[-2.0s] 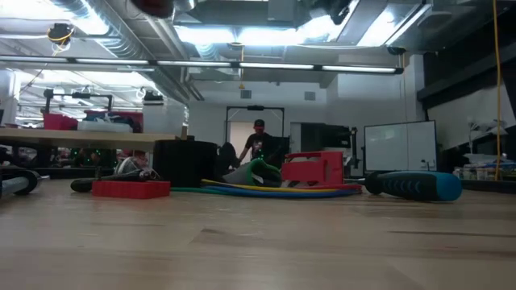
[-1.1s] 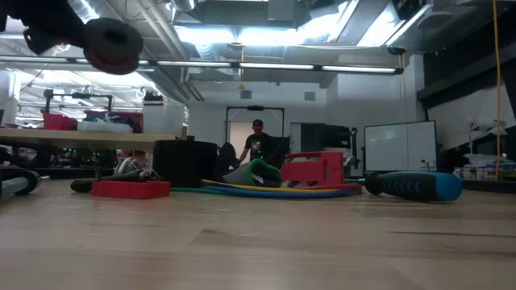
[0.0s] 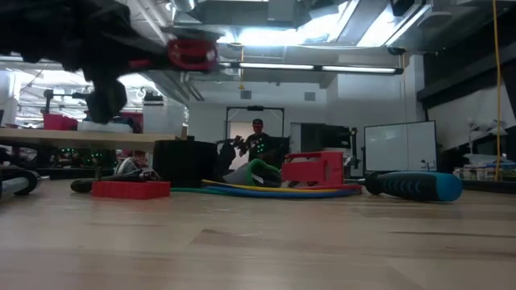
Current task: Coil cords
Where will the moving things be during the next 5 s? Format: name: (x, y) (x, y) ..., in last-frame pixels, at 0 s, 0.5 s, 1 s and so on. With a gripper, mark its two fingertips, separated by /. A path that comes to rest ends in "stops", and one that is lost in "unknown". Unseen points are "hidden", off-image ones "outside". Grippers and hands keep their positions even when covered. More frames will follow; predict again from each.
black spool with red wire: (192, 55) (192, 80) (188, 101) (213, 148) (235, 176) (240, 180) (231, 184) (225, 184) (223, 184) (220, 183) (226, 183)
flat red bit holder: (131, 189) (131, 189) (131, 189) (135, 189) (147, 190) (151, 190) (141, 191) (139, 192) stops
robot's left gripper: (171, 59)/(171, 59) (168, 85)/(168, 85) (158, 109)/(158, 109) (173, 130)/(173, 130) (200, 184)/(200, 184) (186, 200)/(195, 190) (143, 210)/(158, 194) (113, 216)/(126, 201) (109, 226)/(119, 215) (122, 225)/(129, 217) (113, 228)/(122, 218)

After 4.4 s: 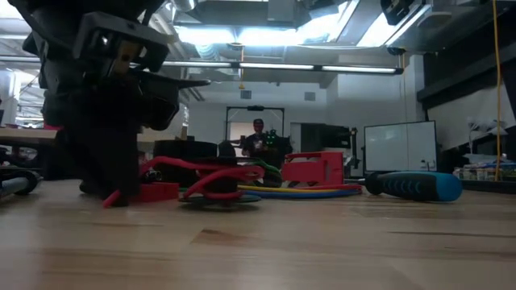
black spool with red wire: (219, 183) (225, 183) (231, 183) (237, 183) stops
black and silver hand tool: (19, 183) (15, 183) (12, 182) (9, 182) stops
robot's left gripper: (120, 226)/(128, 218) (116, 227)/(123, 218) (102, 232)/(118, 214) outside (114, 123)/(116, 107) outside (134, 38)/(131, 27) (135, 90)/(135, 81) (133, 70)/(125, 60) (145, 62)/(139, 57) (159, 78)/(158, 75)

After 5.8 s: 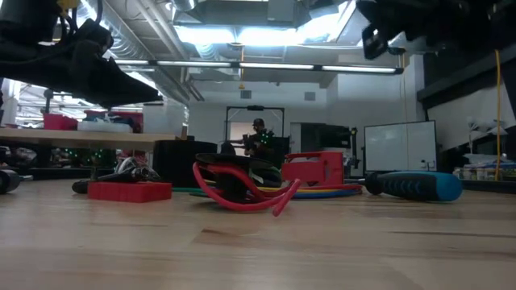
robot's left gripper: (158, 98)/(158, 96) (158, 99)/(158, 96) (158, 99)/(158, 96) (157, 102)/(157, 99) (157, 102)/(157, 99) (156, 105)/(156, 102) (156, 106)/(156, 103) (155, 109)/(155, 106) (144, 133)/(144, 131) (134, 149)/(134, 149) (134, 149)/(134, 148)
robot's right gripper: outside/(356, 4) (385, 16)/(374, 26) (390, 41)/(381, 50) (389, 61)/(381, 69) (371, 72)/(366, 79) (374, 110)/(371, 115) (372, 115)/(372, 120) (382, 149)/(384, 151) (390, 162)/(392, 164) (392, 165)/(394, 167) (387, 145)/(388, 148)

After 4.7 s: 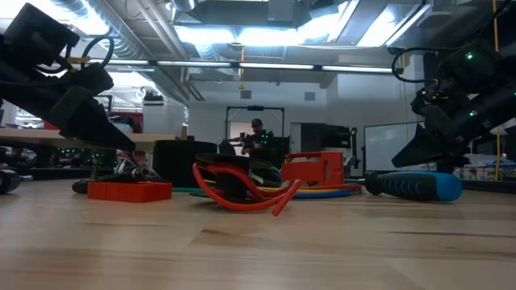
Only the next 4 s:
robot's left gripper: (134, 149)/(134, 149) (139, 135)/(139, 132) (143, 93)/(142, 85) (140, 74)/(139, 65) stops
robot's right gripper: (392, 164)/(394, 166) (387, 129)/(386, 133) (391, 109)/(389, 114) (398, 81)/(394, 87) (404, 61)/(399, 68) (406, 56)/(401, 64) (405, 57)/(401, 65) (405, 64)/(400, 72) (405, 64)/(400, 72)

